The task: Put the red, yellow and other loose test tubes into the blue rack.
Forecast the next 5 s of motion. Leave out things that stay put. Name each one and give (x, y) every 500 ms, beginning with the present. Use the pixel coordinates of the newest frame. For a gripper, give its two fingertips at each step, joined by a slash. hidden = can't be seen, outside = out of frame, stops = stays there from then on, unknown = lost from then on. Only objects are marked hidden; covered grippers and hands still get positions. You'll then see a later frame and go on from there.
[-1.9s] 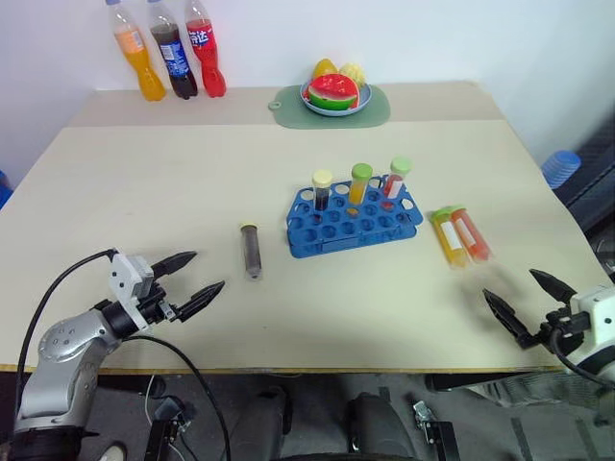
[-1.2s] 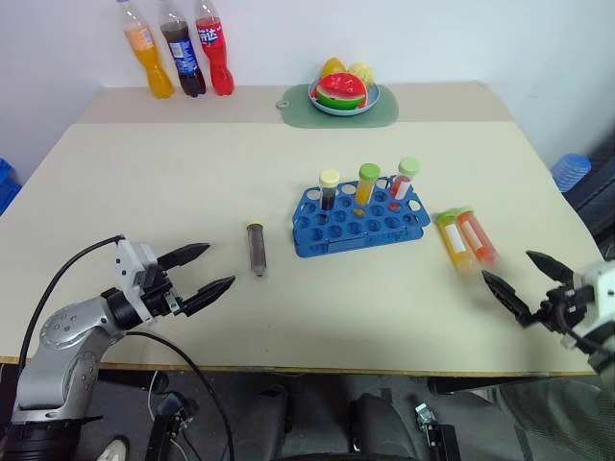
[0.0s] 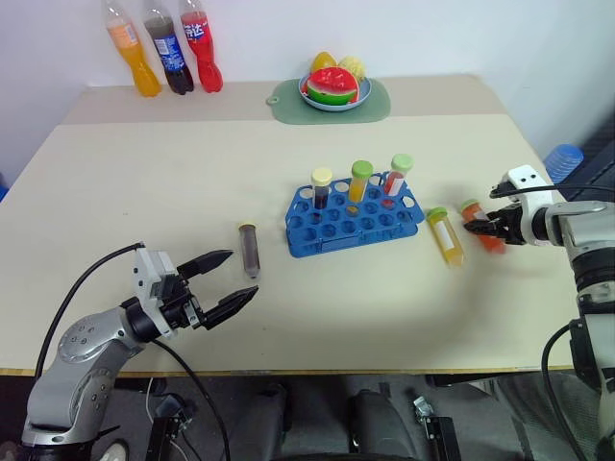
red test tube with green cap: (483, 227) (508, 197) (406, 189) (399, 185) (407, 187) (407, 187) (407, 186) (407, 186) (407, 187) (407, 190) (407, 193)
left gripper: (234, 252)/(258, 286) (235, 248)/(260, 281) (239, 236)/(264, 270) (239, 232)/(264, 264) (239, 232)/(265, 263) (242, 231)/(268, 262) (246, 234)/(272, 264) (250, 237)/(276, 267) stops
right gripper: (463, 226)/(483, 216) (488, 197)/(507, 182) (389, 181)/(413, 173) (382, 174)/(406, 170) (393, 177)/(417, 174) (393, 188)/(420, 180) (388, 212)/(426, 192) (388, 208)/(422, 189) (388, 200)/(418, 185) (390, 203)/(416, 190) (392, 206)/(415, 196)

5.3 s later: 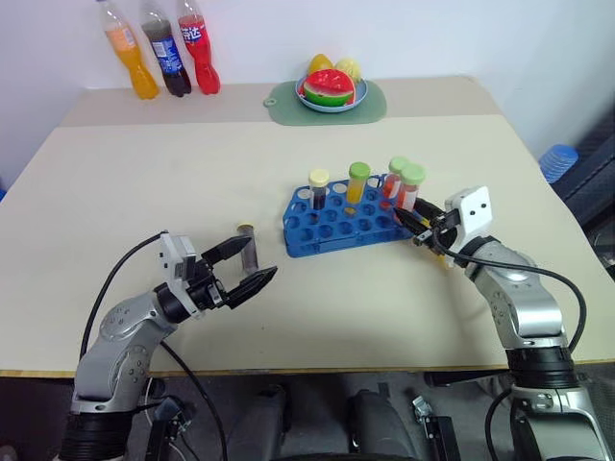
red test tube with green cap: (407, 195) (407, 208) (409, 209) (410, 209) (411, 209) (411, 209) (406, 205) (401, 200) (403, 201) (406, 203) (411, 204)
yellow test tube with green cap: (440, 238) (441, 237) (443, 237) (447, 235) (484, 248) (427, 231) (361, 201) (357, 194) (362, 202) (366, 209) (371, 211)
left gripper: (252, 237)/(278, 267) (253, 235)/(278, 266) (258, 244)/(280, 280) (268, 261)/(282, 308) (272, 267)/(280, 319) (269, 263)/(278, 313) (261, 260)/(273, 306) (252, 255)/(264, 293) (239, 241)/(241, 262) (230, 229)/(223, 233) (246, 232)/(240, 239)
right gripper: (393, 208)/(414, 199) (407, 219)/(444, 198) (430, 223)/(464, 210) (429, 225)/(455, 217) (470, 249)/(485, 237) (411, 233)/(429, 217) (345, 197)/(367, 186) (346, 193)/(367, 183) (371, 239)/(392, 212) (393, 278)/(412, 235) (395, 285)/(412, 239)

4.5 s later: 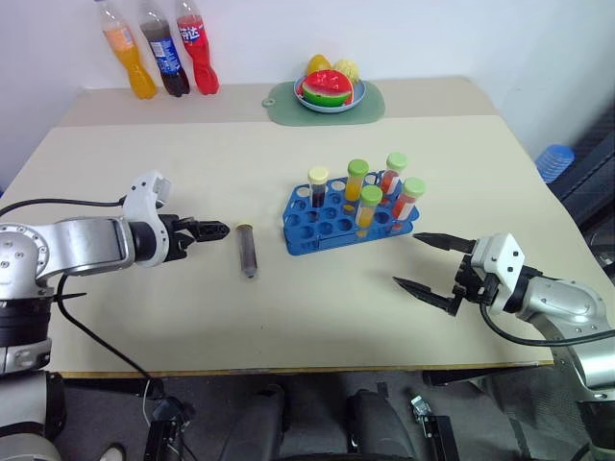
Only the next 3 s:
dark test tube with cream cap: (247, 250) (249, 249) (244, 246) (280, 220) (324, 203) (336, 206) (332, 214)
left gripper: (230, 229)/(223, 233) (246, 232)/(240, 239) (253, 235)/(246, 241) (292, 214)/(286, 209) (337, 200)/(330, 190) (346, 209)/(335, 196) (298, 222)/(304, 230)
right gripper: (393, 278)/(412, 235) (395, 285)/(412, 239) (396, 285)/(413, 239) (396, 280)/(421, 239) (397, 282)/(431, 246) (399, 282)/(437, 247) (405, 282)/(443, 250)

